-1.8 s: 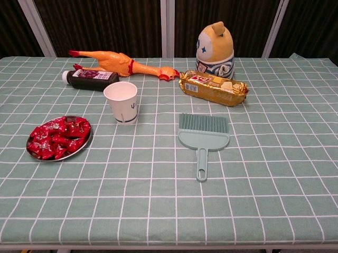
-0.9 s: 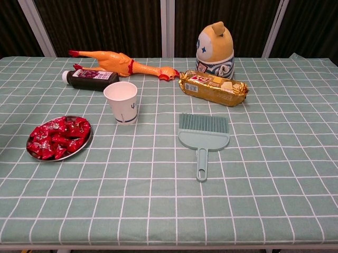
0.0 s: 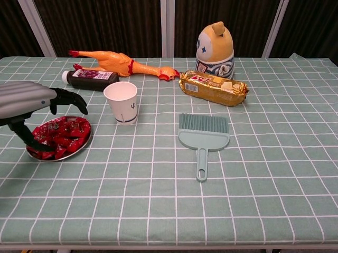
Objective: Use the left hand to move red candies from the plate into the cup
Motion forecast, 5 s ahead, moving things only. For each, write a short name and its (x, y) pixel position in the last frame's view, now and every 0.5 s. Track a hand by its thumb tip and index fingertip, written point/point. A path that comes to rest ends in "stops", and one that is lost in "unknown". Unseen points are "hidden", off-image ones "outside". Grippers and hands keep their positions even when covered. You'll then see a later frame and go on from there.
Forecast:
red wrapped candy: (80, 128) (79, 129) (71, 135) (82, 105) (112, 83) (122, 81) hidden hidden hidden hidden hidden
red wrapped candy: (70, 130) (70, 130) (63, 126) (64, 131) (64, 131) (64, 132) (64, 132) (64, 132) (64, 132) (64, 133) (63, 134)
red wrapped candy: (59, 140) (60, 139) (51, 138) (49, 138) (49, 138) (49, 138) (49, 138) (49, 138) (49, 138) (49, 136) (48, 133)
red wrapped candy: (39, 133) (39, 133) (28, 137) (31, 137) (31, 137) (31, 137) (31, 137) (31, 137) (31, 137) (32, 136) (33, 132)
left robot hand: (54, 149)/(87, 114) (61, 145)/(84, 125) (68, 137)/(73, 131) (78, 106)/(82, 103) (109, 84)/(113, 80) (119, 80)/(123, 77) (111, 78)/(119, 72) (55, 109)/(75, 79) (38, 148)/(70, 110) (45, 151)/(70, 124) (48, 146)/(67, 132)

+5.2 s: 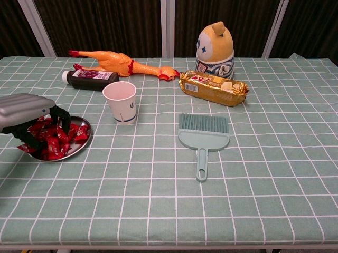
red wrapped candy: (61, 135) (61, 133) (77, 89) (121, 74) (121, 85) (122, 89) (121, 96) hidden hidden hidden hidden
red wrapped candy: (47, 132) (48, 123) (62, 76) (108, 60) (111, 71) (113, 74) (114, 75) (118, 91) (118, 94) stops
red wrapped candy: (54, 147) (61, 148) stops
left robot hand: (45, 144)/(66, 133) (60, 127)/(62, 123) (78, 82)/(77, 79) (123, 67)/(121, 64) (123, 80)/(124, 75) (124, 83)/(126, 79) (126, 84)/(133, 79) (128, 85)/(138, 79) (103, 77)/(109, 56) (36, 108)/(50, 82) (20, 128)/(36, 110)

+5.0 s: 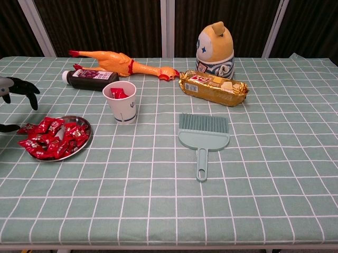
red wrapped candy: (28, 130) (27, 130) (26, 130) (22, 128) (21, 116) (79, 75) (111, 93) (110, 89) stops
left robot hand: (20, 128)/(36, 110) (23, 139)/(34, 124) (27, 138)/(34, 126) (27, 134)/(32, 126) (24, 121)/(28, 114) (81, 81)/(86, 73) (112, 86)/(122, 79) (98, 85)/(110, 68) (41, 119)/(59, 99) (24, 148)/(42, 130) (25, 152)/(40, 139)

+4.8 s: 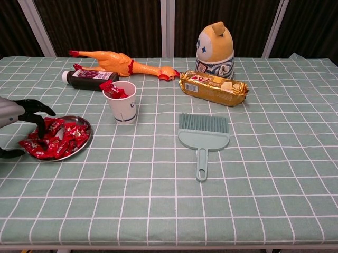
red wrapped candy: (29, 144) (29, 145) (30, 140) (51, 104) (93, 77) (121, 84) (127, 92) stops
left robot hand: (24, 152)/(41, 138) (26, 150)/(38, 140) (28, 144)/(36, 136) (49, 108)/(55, 99) (91, 82)/(96, 72) (119, 84)/(131, 72) (108, 79)/(124, 59) (78, 97)/(93, 78) (53, 134)/(68, 121) (55, 160)/(73, 148) (49, 152)/(65, 139)

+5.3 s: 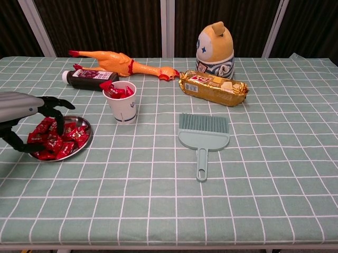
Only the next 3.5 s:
red wrapped candy: (57, 144) (58, 144) (58, 145) (59, 145) (60, 134) (74, 97) (112, 77) (119, 90)
left robot hand: (45, 148)/(60, 134) (53, 151)/(66, 137) (54, 152)/(65, 140) (56, 150)/(65, 141) (58, 139)/(64, 132) (73, 103)/(79, 96) (112, 80)/(118, 74) (123, 88)/(132, 80)

